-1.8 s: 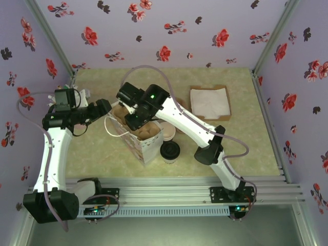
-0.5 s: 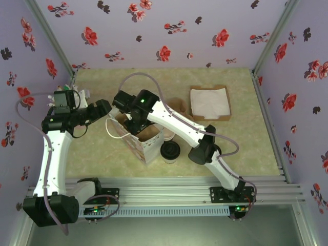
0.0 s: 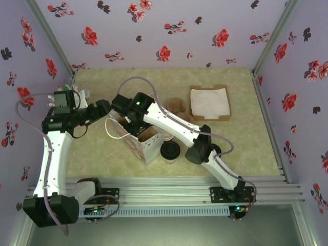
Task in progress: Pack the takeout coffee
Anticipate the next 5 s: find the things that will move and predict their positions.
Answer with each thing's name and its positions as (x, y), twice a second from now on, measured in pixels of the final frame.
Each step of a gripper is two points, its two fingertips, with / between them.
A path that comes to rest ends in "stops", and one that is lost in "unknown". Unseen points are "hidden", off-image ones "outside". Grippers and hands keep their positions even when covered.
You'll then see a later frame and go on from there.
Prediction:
robot's left gripper: (99, 114)/(110, 107) (98, 114)/(110, 107) (99, 115)/(110, 108) (98, 115)/(109, 108) (98, 115)/(109, 108) (98, 114)/(109, 107) (97, 115)/(109, 107) (97, 114)/(109, 106) (90, 108)/(105, 99) (86, 106)/(101, 98) (83, 111)/(98, 106)
robot's right gripper: (135, 134)/(141, 130) (136, 135)/(141, 131) (137, 136)/(142, 132) (139, 139)/(144, 135) (139, 141)/(144, 136) (137, 142)/(146, 136) (134, 141)/(146, 132) (130, 135)/(145, 124) (124, 128)/(142, 117) (124, 120)/(143, 109) (138, 124)/(157, 113)

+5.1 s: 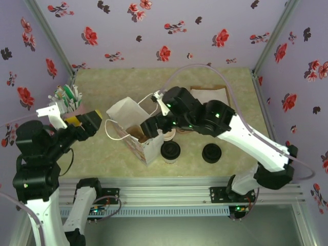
white coffee cup with black lid: (170, 152) (170, 152) (170, 152) (170, 152) (171, 152) (172, 152) (173, 151) (179, 152) (185, 153) (191, 154) (191, 154)
robot's left gripper: (82, 115)/(98, 110) (87, 134)/(102, 127) (93, 143)/(102, 136) (102, 146)/(109, 139) (103, 144)/(110, 138) (103, 143)/(110, 137) (103, 143)/(110, 137) (103, 143)/(110, 137) (104, 147)/(112, 140) (108, 157)/(116, 150) (122, 162)/(128, 158)
robot's right gripper: (144, 126)/(163, 115) (170, 140)/(188, 131) (183, 137)/(193, 136) (172, 146)/(185, 142) (164, 153)/(178, 144) (164, 153)/(178, 145) (167, 152)/(180, 145) (179, 152)/(193, 147) (183, 152)/(202, 148) (185, 148)/(205, 145) (186, 151)/(206, 145)

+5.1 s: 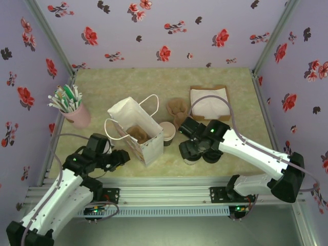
white coffee cup with black lid: (191, 154) (191, 154) (191, 154) (191, 154) (191, 154) (191, 154) (191, 154) (192, 153) (194, 150) (194, 139) (184, 126)
robot's left gripper: (124, 163)/(130, 159) (135, 162)/(140, 159) (138, 161)/(143, 158) (128, 161)/(135, 157) (121, 158)/(128, 155) (119, 158)/(127, 155) (119, 158)/(127, 155) (119, 158)/(126, 154) (95, 141)/(105, 138) (86, 112)/(101, 109) (90, 87)/(103, 83)
robot's right gripper: (186, 152)/(205, 145) (185, 152)/(202, 147) (185, 152)/(202, 147) (185, 152)/(201, 148) (185, 154)/(201, 149) (185, 154)/(201, 149) (185, 153)/(201, 148) (186, 152)/(200, 148) (189, 150)/(202, 147) (192, 140)/(206, 136) (186, 127)/(201, 122)

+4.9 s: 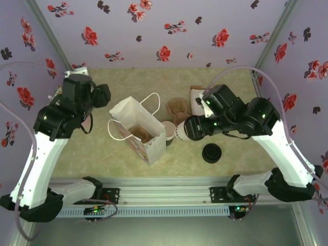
white paper bag with handles: (139, 130) (139, 130) (139, 130) (139, 130) (139, 130) (139, 130) (139, 131) (139, 132) (140, 135) (141, 138) (141, 139)
brown pulp cup carrier: (140, 135) (140, 135) (140, 135) (140, 135) (140, 135) (140, 135) (140, 135) (141, 135) (141, 137) (142, 140) (142, 141)
white coffee cup with black lid: (189, 129) (166, 117) (150, 114) (147, 119) (144, 122) (142, 123) (143, 127) (145, 132) (147, 134) (149, 137) (150, 139)
robot's left gripper: (89, 92)/(104, 88) (88, 90)/(97, 83) (95, 97)/(103, 90) (98, 103)/(107, 98) (103, 107)/(110, 102) (106, 112)/(113, 107) (109, 116)/(116, 110) (112, 118)/(119, 113) (114, 123)/(120, 119) (110, 126)/(118, 121) (105, 128)/(113, 122)
robot's right gripper: (189, 129)/(204, 125) (170, 118)/(184, 112) (151, 116)/(165, 109) (143, 121)/(157, 113) (140, 124)/(153, 117) (138, 126)/(150, 119) (139, 129)/(151, 121) (141, 135)/(152, 128) (143, 137)/(155, 130) (145, 142)/(156, 134) (146, 144)/(157, 136)

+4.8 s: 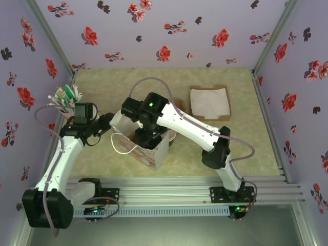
white paper bag with handles: (141, 138) (141, 140) (140, 140) (141, 140) (143, 139) (142, 139) (142, 139) (144, 140) (146, 141) stops
brown pulp cup carrier: (142, 141) (142, 142) (142, 142) (143, 142) (144, 141) (143, 141) (143, 141) (145, 142) (147, 143) stops
white coffee cup with black lid: (149, 138) (150, 139) (151, 139) (150, 139) (150, 140) (150, 140) (150, 141) (152, 143) (154, 144) stops
robot's left gripper: (108, 126)/(116, 120) (100, 133)/(108, 128) (101, 149)/(108, 145) (114, 147)/(119, 143) (115, 140)/(120, 136) (98, 139)/(109, 132) (86, 131)/(104, 122) (88, 123)/(106, 114) (91, 119)/(108, 110) stops
robot's right gripper: (146, 144)/(157, 136) (147, 144)/(158, 135) (147, 144)/(157, 135) (146, 144)/(157, 136) (146, 144)/(157, 136) (146, 145)/(157, 137) (147, 147)/(158, 138) (150, 150)/(161, 142) (152, 151)/(162, 143) stops

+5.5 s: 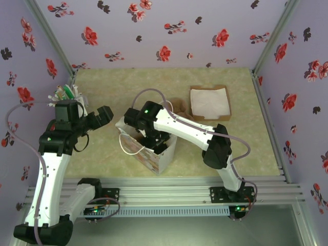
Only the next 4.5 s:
robot's left gripper: (92, 120)/(109, 111) (92, 120)/(109, 111) (92, 120)/(109, 111) (92, 120)/(109, 111) (93, 120)/(110, 111) (93, 120)/(110, 111) (93, 120)/(110, 111) (94, 119)/(111, 110) (95, 118)/(111, 110) (100, 116)/(115, 109)

